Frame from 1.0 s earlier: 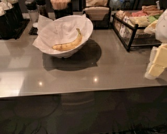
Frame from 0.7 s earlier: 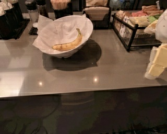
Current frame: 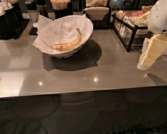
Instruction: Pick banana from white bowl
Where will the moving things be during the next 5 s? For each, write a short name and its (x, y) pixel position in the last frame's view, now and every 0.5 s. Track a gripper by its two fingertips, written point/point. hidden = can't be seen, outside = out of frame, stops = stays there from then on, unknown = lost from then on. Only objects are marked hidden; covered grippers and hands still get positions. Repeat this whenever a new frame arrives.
robot gripper with yellow fingers: (141, 68)/(135, 23) (122, 59)/(114, 19) (103, 53)/(93, 18) (96, 53)/(86, 18) (95, 50)/(87, 15) (84, 43)/(74, 11) (74, 37)/(64, 7) (69, 34)/(59, 8) (65, 33)/(60, 16) (68, 41)/(62, 23) (68, 45)/(63, 28)

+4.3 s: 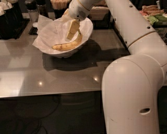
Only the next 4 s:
yellow banana: (70, 44) (70, 44) (70, 44) (70, 44) (70, 44) (70, 44) (70, 44) (69, 38) (67, 28)
robot gripper with yellow fingers: (68, 40)/(62, 21) (68, 44)/(63, 26) (69, 47)/(64, 31) (69, 49)/(66, 35) (69, 50)/(66, 38) (69, 50)/(67, 40) (69, 49)/(68, 41) (69, 44)/(67, 36) (67, 35)/(64, 26)

